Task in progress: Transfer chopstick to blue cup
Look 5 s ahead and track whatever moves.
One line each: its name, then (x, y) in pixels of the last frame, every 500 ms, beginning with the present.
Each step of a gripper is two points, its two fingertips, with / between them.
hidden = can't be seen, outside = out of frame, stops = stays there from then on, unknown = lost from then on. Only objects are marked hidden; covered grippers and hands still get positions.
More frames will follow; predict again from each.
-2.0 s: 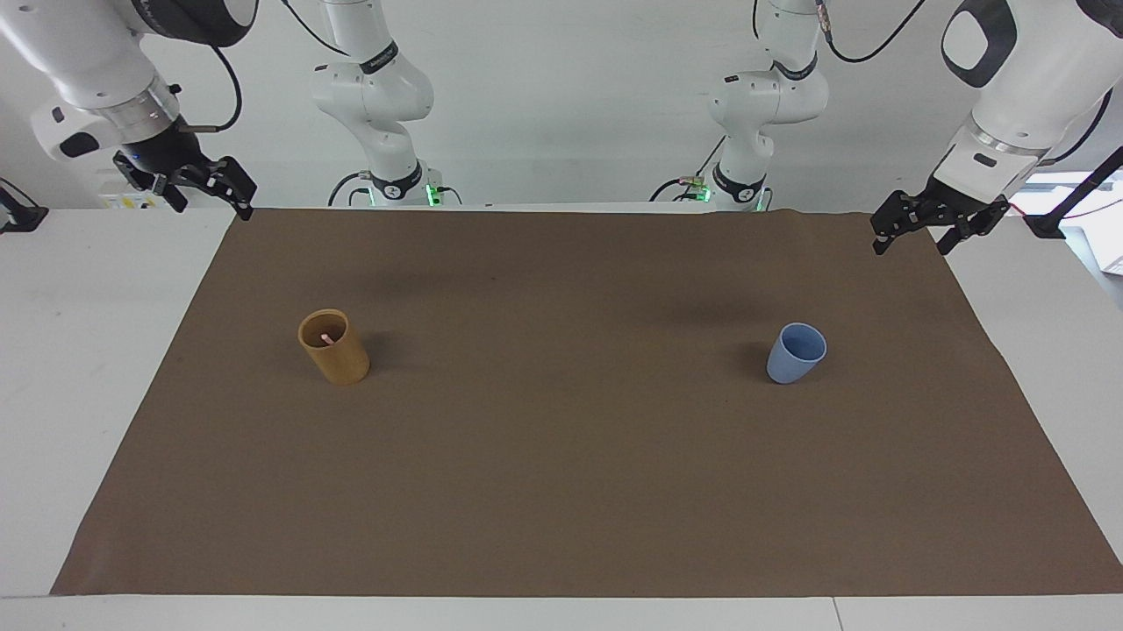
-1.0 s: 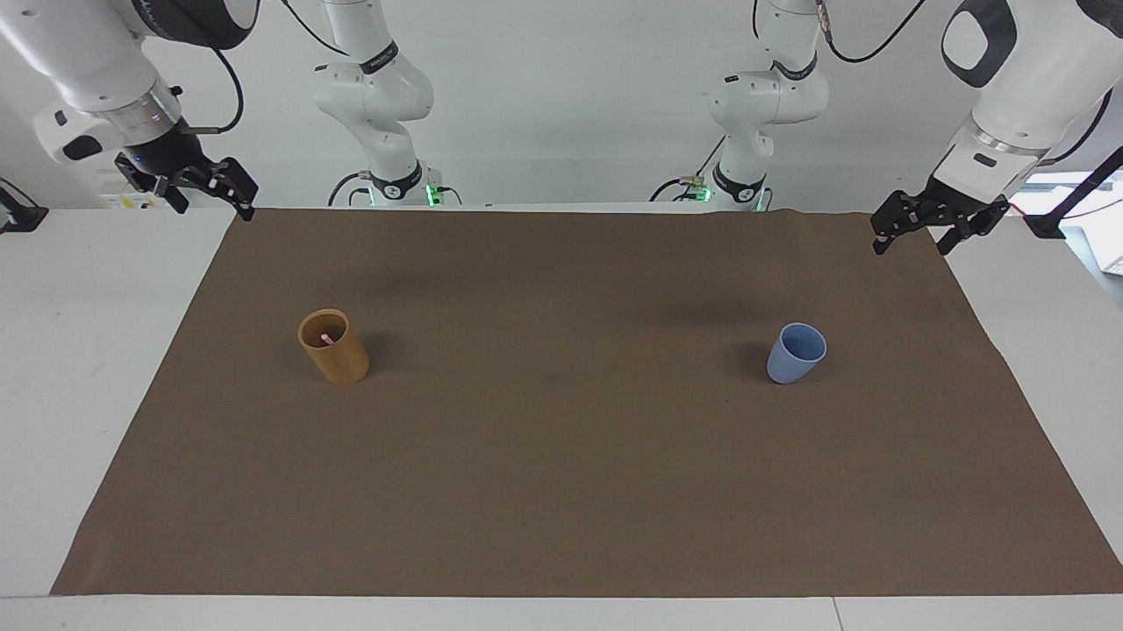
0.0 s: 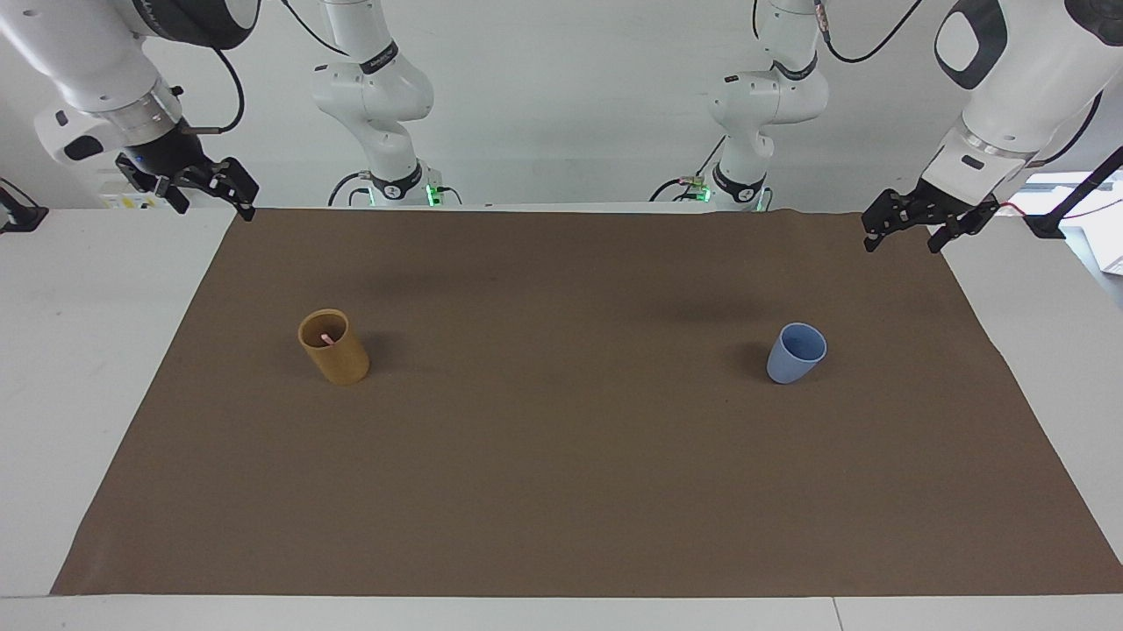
blue cup: (797, 352) (797, 352) (797, 352) (795, 352) (744, 353) (658, 347) (632, 349) stops
robot's left gripper: (875, 246)/(934, 246) (850, 299)/(902, 291) (819, 338)/(863, 327) (807, 340)/(827, 334) (775, 346)/(777, 345) (655, 329)/(657, 328) (648, 338)/(650, 338) (633, 344)/(665, 333) (702, 326)/(746, 308) (881, 309)/(935, 302) (885, 308)/(941, 303)
robot's right gripper: (186, 209)/(248, 217) (186, 209)/(248, 217) (186, 209)/(248, 217) (186, 209)/(248, 217) (186, 209)/(248, 217) (187, 209)/(248, 216) (187, 209)/(249, 216) (188, 209)/(250, 216) (220, 222)/(286, 223) (303, 326)/(365, 318) (306, 356)/(361, 344)

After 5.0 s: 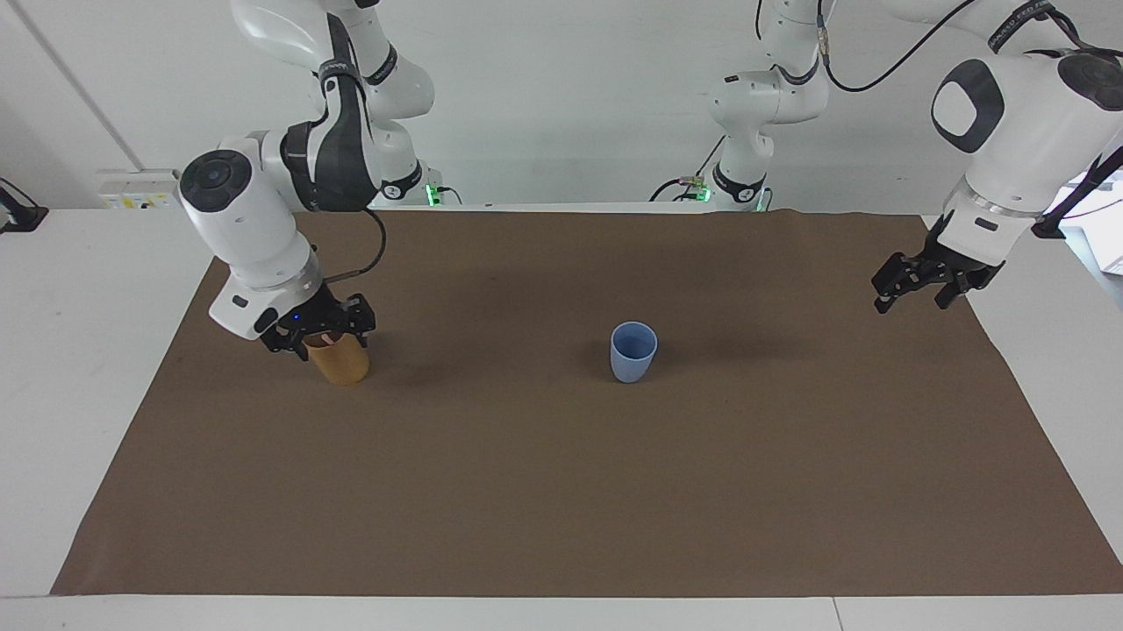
pink chopstick: (335, 349) (335, 349) (335, 349) (335, 349) (335, 349) (335, 349) (335, 349) (304, 280) (380, 254) (498, 272) (602, 297)
robot's right gripper: (308, 357)/(364, 345) (309, 348)/(353, 334) (312, 347)/(347, 335) (312, 351)/(345, 340) (319, 350)/(342, 342) (325, 349)/(338, 344) (326, 347)/(331, 345) (298, 285)/(303, 284) (361, 245)/(368, 243) (485, 254)/(491, 253) (599, 291)/(604, 291)

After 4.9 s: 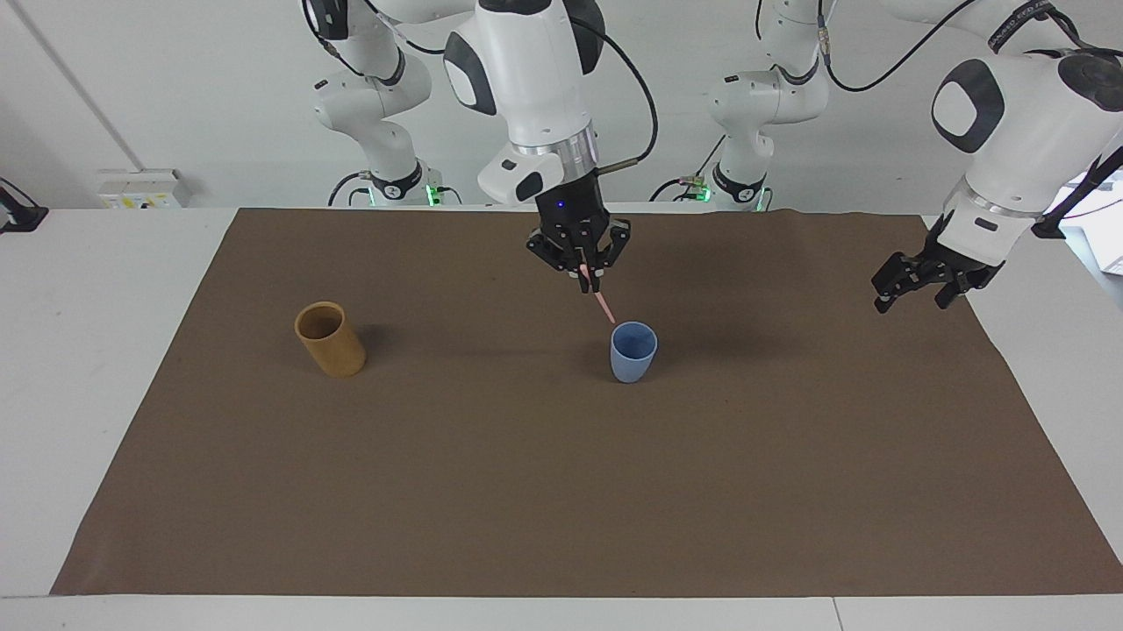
pink chopstick: (598, 294) (614, 308) (622, 315) (622, 319) (626, 317) (630, 316) (615, 351) (626, 356) stops
robot's right gripper: (585, 290)/(591, 290) (602, 302)/(608, 302) (613, 311)/(618, 311) (612, 317)/(617, 317) (619, 314)/(624, 314) (621, 314)/(627, 313) (605, 314)/(639, 311) (571, 307)/(632, 304) (436, 285)/(501, 291) (230, 222)/(300, 231) (185, 204)/(255, 207)

